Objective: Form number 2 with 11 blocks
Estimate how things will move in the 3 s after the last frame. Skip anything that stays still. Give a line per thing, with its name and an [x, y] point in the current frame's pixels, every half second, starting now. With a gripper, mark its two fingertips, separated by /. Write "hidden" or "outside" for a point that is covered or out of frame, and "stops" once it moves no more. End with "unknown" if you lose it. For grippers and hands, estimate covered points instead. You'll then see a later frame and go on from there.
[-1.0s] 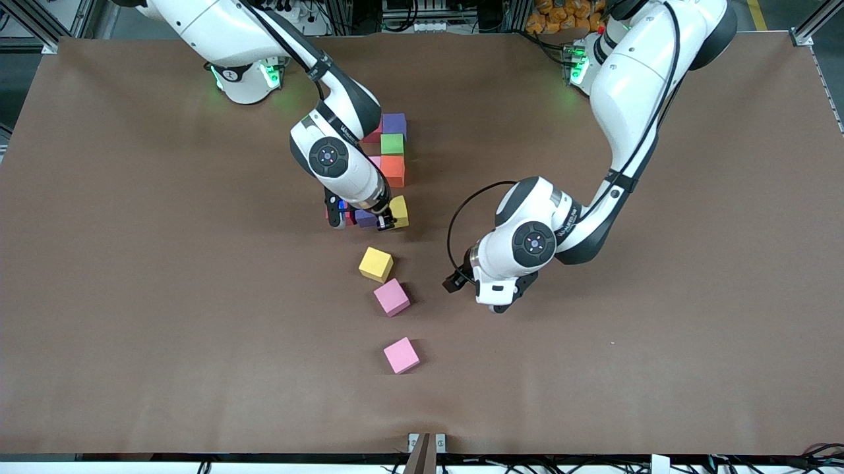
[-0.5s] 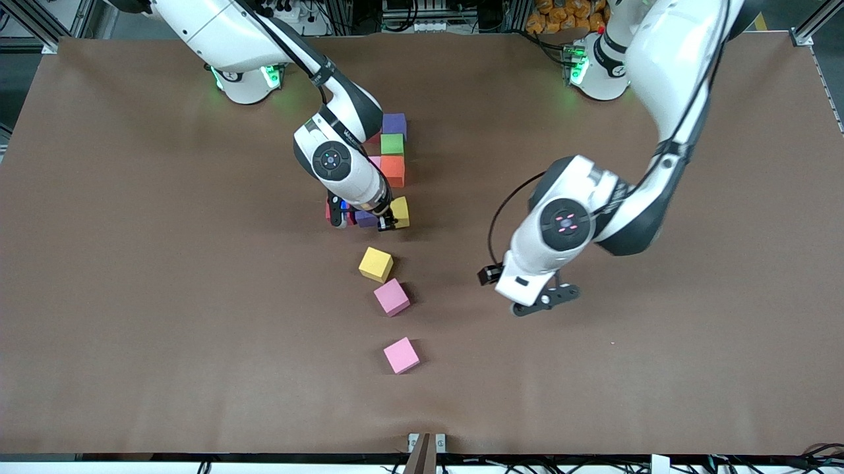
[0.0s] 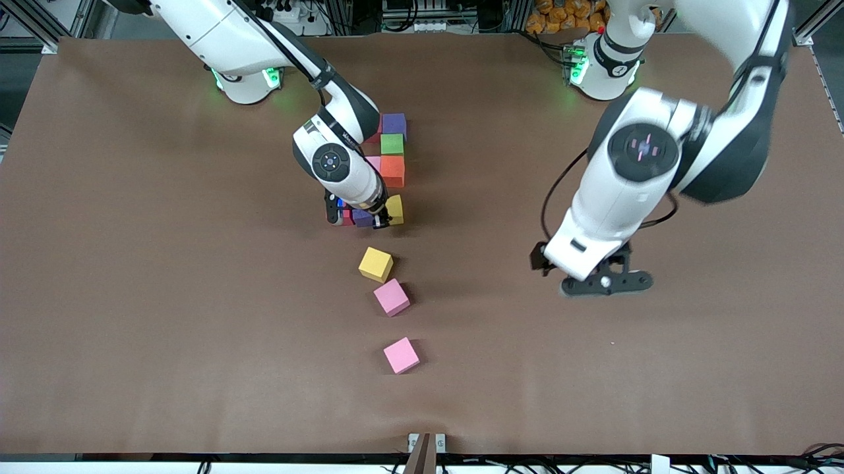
robot's left gripper: [545, 273]/[594, 269] [634, 247]/[698, 246] [724, 205]/[794, 209] [752, 150]/[820, 150] [750, 121]/[817, 122] [748, 120]/[816, 121] [742, 122]/[808, 123]
robot's right gripper: [387, 200]/[389, 218] [386, 202]/[387, 219] [386, 202]/[387, 219] [382, 193]/[385, 225] [366, 195]/[374, 228] [277, 211]/[303, 236] [161, 206]/[203, 216]

